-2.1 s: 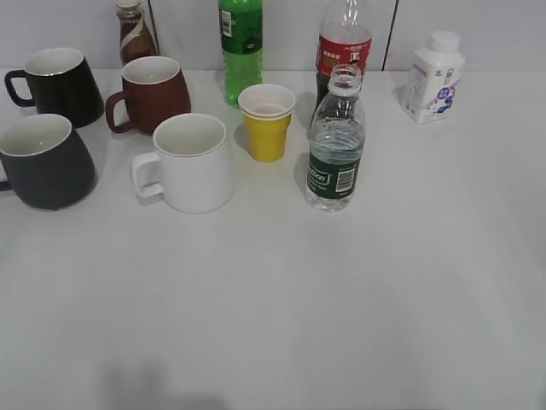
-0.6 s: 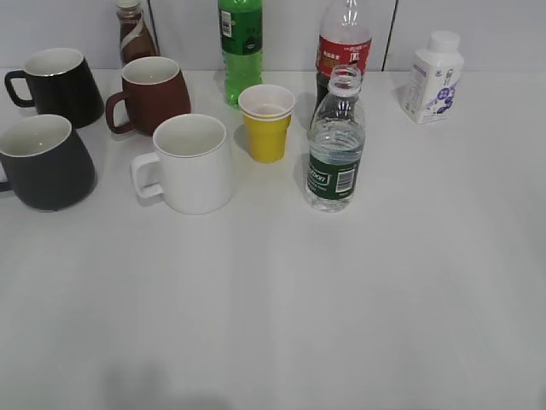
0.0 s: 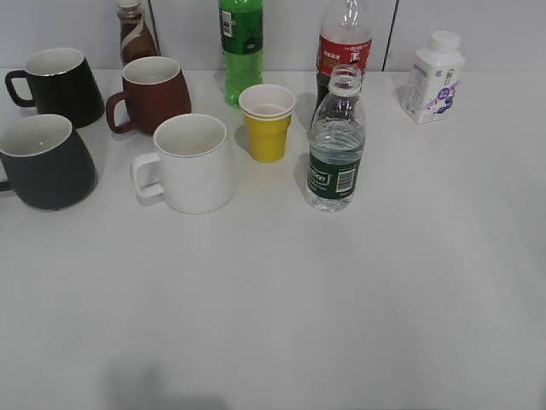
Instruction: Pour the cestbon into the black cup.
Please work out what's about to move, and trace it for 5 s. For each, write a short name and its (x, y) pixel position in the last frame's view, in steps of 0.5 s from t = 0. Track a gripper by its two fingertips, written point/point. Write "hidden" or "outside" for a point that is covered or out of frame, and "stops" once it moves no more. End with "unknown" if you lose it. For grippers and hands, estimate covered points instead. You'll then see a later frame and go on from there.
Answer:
dark gray mug: (43, 162) (43, 162) (43, 162) (43, 162) (36, 149) (21, 98) (19, 92) (24, 95) (47, 111) (113, 152) (173, 195)
clear Cestbon water bottle with green label: (336, 142) (336, 142) (336, 142) (336, 142) (336, 142) (336, 142) (336, 142) (336, 142) (337, 141) (330, 126) (291, 97)
robot's left gripper: outside outside outside outside/(4, 161) outside outside outside outside outside (74, 100)/(77, 101) (153, 144)/(156, 146)
robot's right gripper: outside outside outside outside outside outside (533, 43)/outside (368, 184)/(422, 166) (316, 163)/(365, 152) (304, 156)/(339, 148) (279, 115)/(301, 70)

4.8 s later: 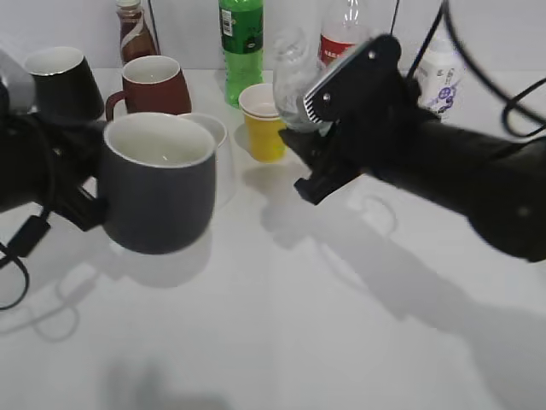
dark gray mug: (153, 183) (193, 208) (192, 208) (191, 208) (190, 208) (190, 209) (191, 208) (153, 135) (42, 79) (69, 164) (72, 173)
clear Cestbon water bottle with green label: (311, 102) (271, 92) (272, 86) (272, 80) (273, 73) (273, 67) (273, 67) (307, 40) (389, 78) (394, 84) (394, 85)
robot's left gripper: (120, 133)/(122, 135) (168, 151)/(170, 153) (167, 154)/(170, 156) (166, 155)/(169, 157) (164, 154)/(167, 156) (164, 154)/(166, 156) (164, 152)/(167, 155) (120, 96)/(123, 97) outside (30, 156)/(32, 156) (31, 162)/(36, 163)
robot's right gripper: (290, 135)/(321, 106) (265, 111)/(276, 59) (267, 86)/(273, 32) (281, 76)/(283, 22) (283, 72)/(280, 19) (284, 63)/(280, 10) (281, 72)/(281, 17) (277, 62)/(315, 30) (358, 98)/(398, 85) (357, 103)/(396, 90) (357, 103)/(396, 90)

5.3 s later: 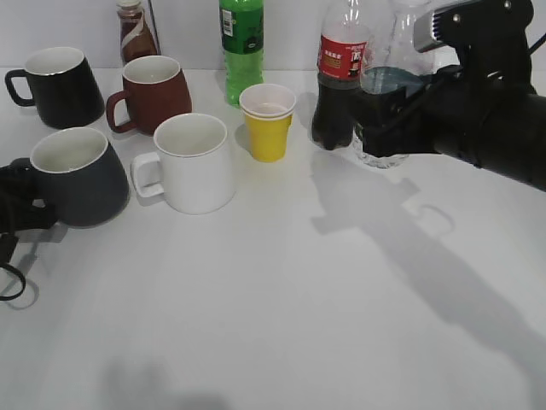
clear Cestbon water bottle with green label: (394, 85) (393, 86) (393, 121) (390, 150) (382, 155) stops
robot's left gripper: (26, 170)/(41, 172) (11, 172)/(32, 175) outside/(20, 180) outside outside outside stops
robot's right gripper: (357, 103)/(396, 90) (357, 105)/(396, 92) (382, 126)/(420, 117) (352, 172)/(388, 161) (375, 83)/(432, 63) outside outside stops

